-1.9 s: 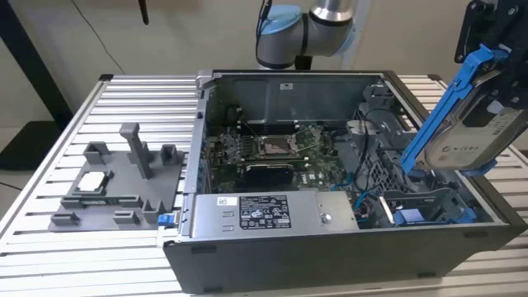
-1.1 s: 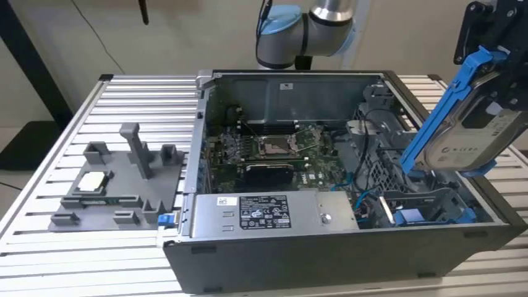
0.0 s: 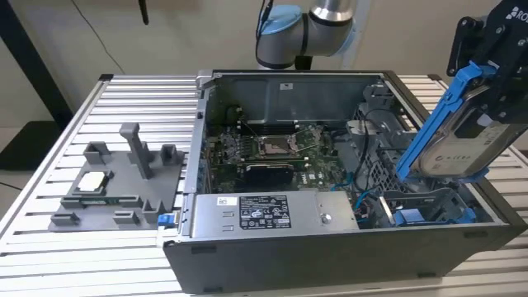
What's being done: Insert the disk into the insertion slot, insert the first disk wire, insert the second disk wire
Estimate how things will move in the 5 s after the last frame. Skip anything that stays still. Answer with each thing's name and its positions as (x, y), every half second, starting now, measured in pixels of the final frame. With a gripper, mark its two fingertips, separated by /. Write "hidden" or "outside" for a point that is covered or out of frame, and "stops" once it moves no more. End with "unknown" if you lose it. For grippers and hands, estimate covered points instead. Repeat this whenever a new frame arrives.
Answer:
hard disk in blue caddy: (469, 126) (466, 131) (465, 131) (464, 133) (463, 134) (462, 136) (460, 138) (459, 140) (458, 142) stops
gripper: (451, 122)/(464, 135) (449, 125)/(461, 138) (449, 125)/(461, 139) (448, 126)/(460, 140) (446, 129)/(458, 142) (445, 131)/(457, 144) (444, 132)/(456, 146) (443, 134)/(454, 148) stops

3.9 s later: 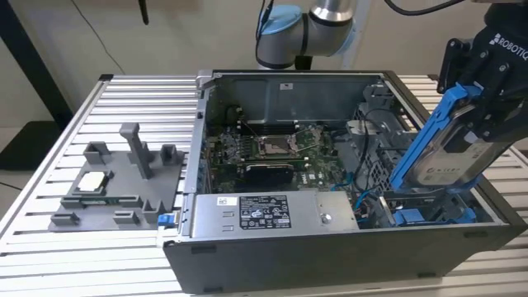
hard disk in blue caddy: (458, 142) (457, 143) (457, 144) (456, 145) (455, 146) (453, 150) (451, 154) (448, 158) (446, 162) (444, 165) (441, 170)
gripper: (442, 136)/(453, 149) (442, 136)/(453, 150) (441, 136)/(453, 150) (441, 137)/(452, 150) (439, 139)/(451, 153) (438, 143)/(449, 157) (437, 147)/(448, 160) (436, 151)/(446, 164) (433, 154)/(444, 168) (431, 158)/(441, 171) (428, 162)/(438, 176)

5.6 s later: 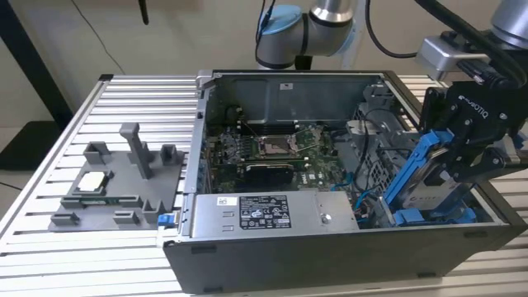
hard disk in blue caddy: (437, 177) (435, 180) (431, 186) (423, 198) (415, 210) stops
gripper: (424, 168)/(434, 181) (422, 172)/(431, 185) (421, 172)/(430, 187) (420, 168)/(433, 187) (423, 164)/(436, 182) (427, 159)/(440, 177) (424, 155)/(437, 173) (419, 148)/(431, 165) (414, 142)/(425, 159) stops

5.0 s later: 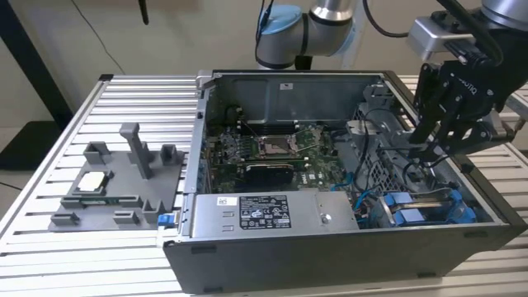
gripper: (417, 142)/(428, 159) (416, 143)/(427, 160) (414, 144)/(425, 161) (413, 146)/(420, 157) (413, 146)/(419, 157) (414, 149)/(418, 154) (414, 149)/(417, 154) (414, 149)/(418, 154) (416, 150)/(419, 155) (419, 152)/(422, 157) (425, 156)/(428, 161)

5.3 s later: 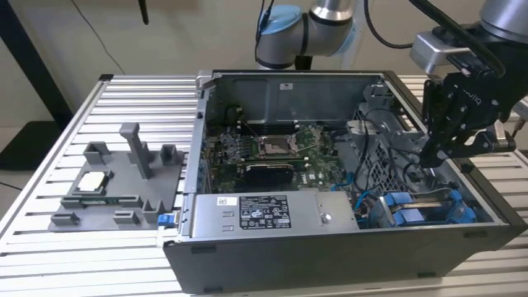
gripper: (428, 158)/(431, 163) (429, 161)/(433, 166) (429, 161)/(433, 166) (429, 162)/(433, 167) (432, 165)/(435, 171) (435, 172)/(439, 178) (437, 178)/(441, 184) (438, 182)/(442, 188) stops

